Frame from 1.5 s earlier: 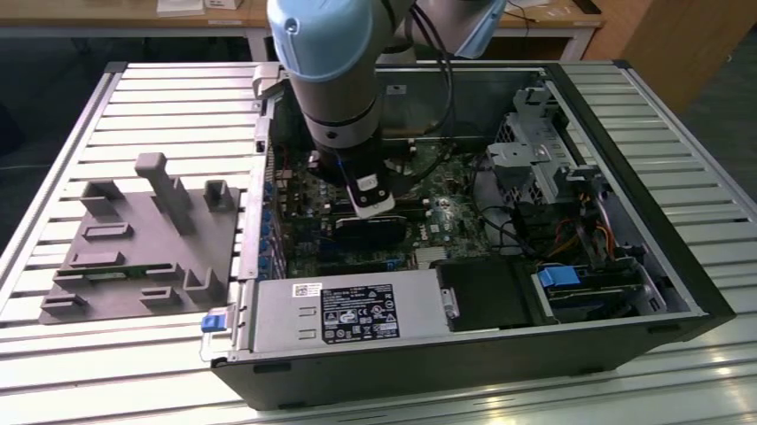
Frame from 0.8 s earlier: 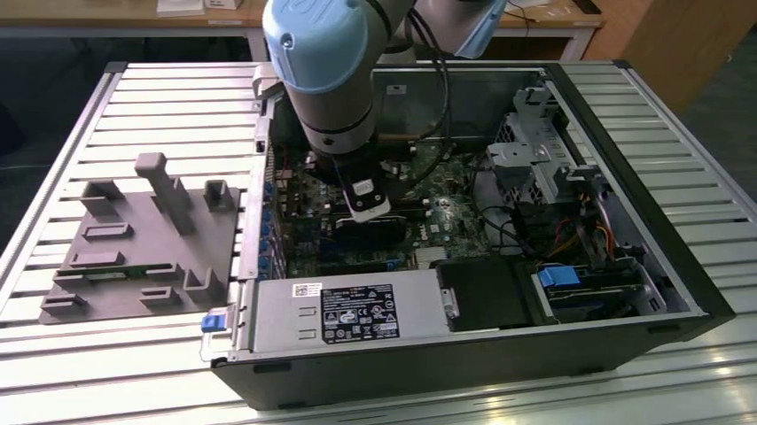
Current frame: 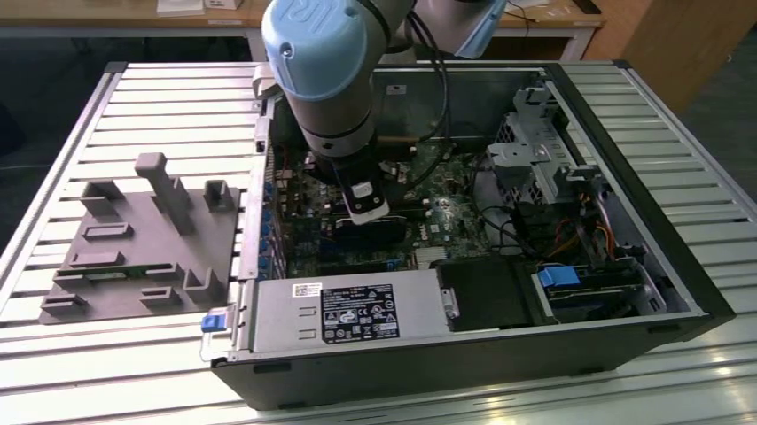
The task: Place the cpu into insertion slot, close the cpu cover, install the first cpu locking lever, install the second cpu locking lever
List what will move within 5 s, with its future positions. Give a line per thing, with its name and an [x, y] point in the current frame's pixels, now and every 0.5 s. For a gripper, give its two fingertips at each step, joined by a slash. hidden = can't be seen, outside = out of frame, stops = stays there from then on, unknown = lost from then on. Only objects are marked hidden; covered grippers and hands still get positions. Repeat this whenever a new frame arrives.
gripper: [360, 199]/[360, 198] [360, 198]/[359, 198] [360, 198]/[359, 198] [360, 193]/[359, 193] [360, 187]/[359, 187] [360, 181]/[359, 181] [360, 179]/[360, 179] [361, 182]/[361, 182] [365, 183]/[365, 183] [372, 183]/[371, 183] [378, 183]/[377, 183]

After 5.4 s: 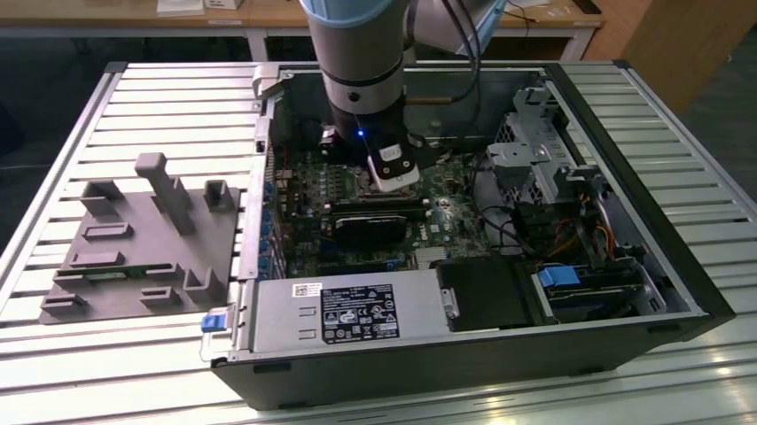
gripper: [379, 184]/[378, 184] [378, 187]/[378, 187] [377, 190]/[376, 190] [374, 194]/[374, 194] [372, 197]/[372, 197] [371, 200]/[371, 200] [370, 198]/[369, 198] [368, 198]/[368, 198] [366, 200]/[366, 200] stops

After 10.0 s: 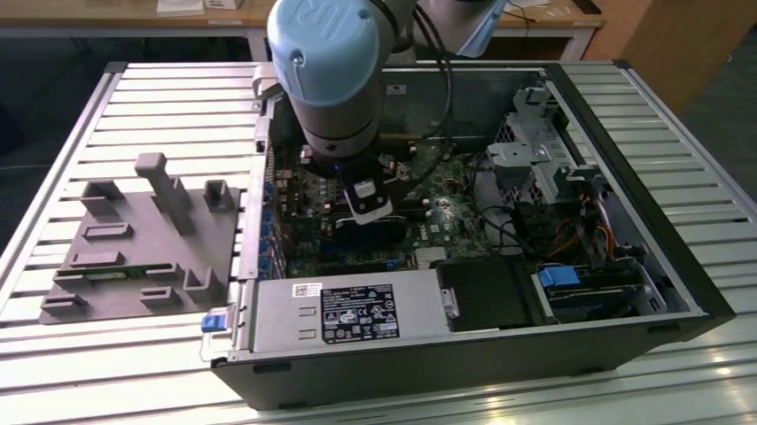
gripper: [355, 190]/[355, 190] [355, 183]/[355, 183] [356, 181]/[355, 181] [359, 183]/[359, 183] [366, 184]/[365, 184] [373, 184]/[372, 184] [377, 185]/[377, 185] [377, 189]/[377, 189] [376, 192]/[376, 192] [373, 194]/[373, 194] [371, 196]/[371, 196]

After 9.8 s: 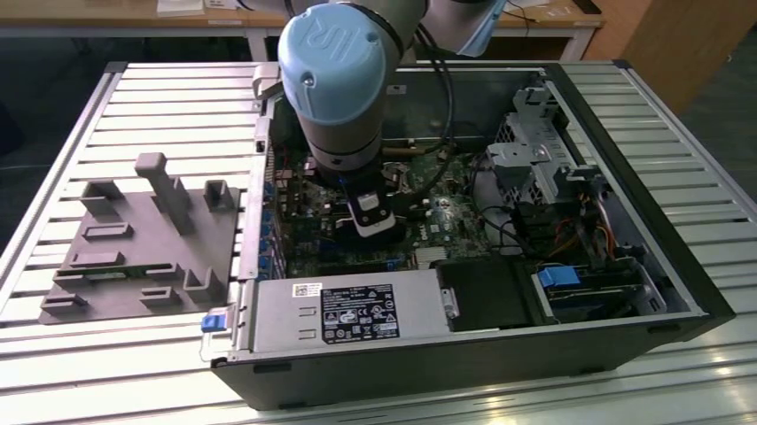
gripper: [358, 201]/[357, 200] [357, 200]/[357, 200] [356, 200]/[356, 200] [355, 200]/[355, 200] [355, 200]/[354, 200] [354, 200]/[353, 200] [354, 197]/[353, 197] [354, 195]/[354, 195] [361, 193]/[360, 193] [369, 192]/[368, 192] [376, 190]/[375, 190]

